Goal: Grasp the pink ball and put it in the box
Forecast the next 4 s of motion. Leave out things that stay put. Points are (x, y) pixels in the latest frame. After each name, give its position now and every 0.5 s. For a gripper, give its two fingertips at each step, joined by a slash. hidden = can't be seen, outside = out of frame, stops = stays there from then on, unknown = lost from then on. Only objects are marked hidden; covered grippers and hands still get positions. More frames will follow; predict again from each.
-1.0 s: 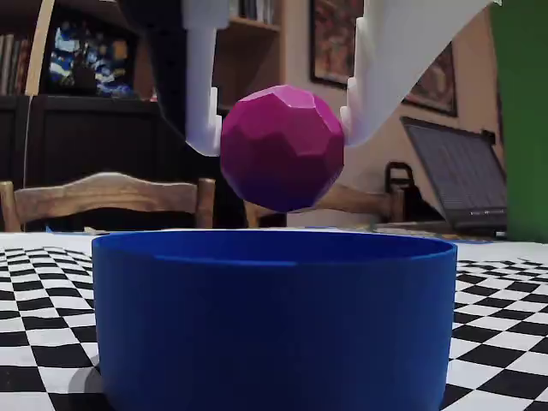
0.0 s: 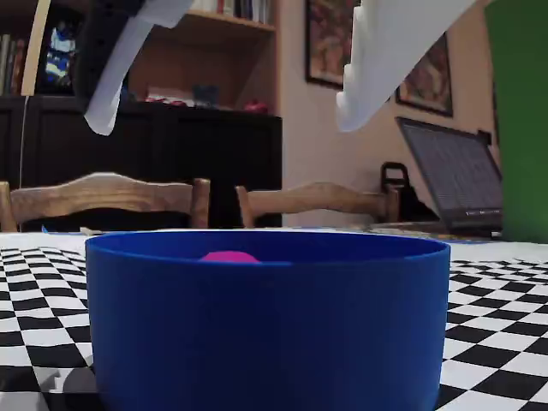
pink faceted ball: (230, 309) (300, 308) (371, 308) hidden hidden hidden hidden hidden hidden
white robot gripper: (103, 133)/(346, 129) outside outside outside outside (317, 158)/(319, 171) (319, 199)/(322, 215) (321, 249)/(326, 269) (323, 300)/(329, 324)

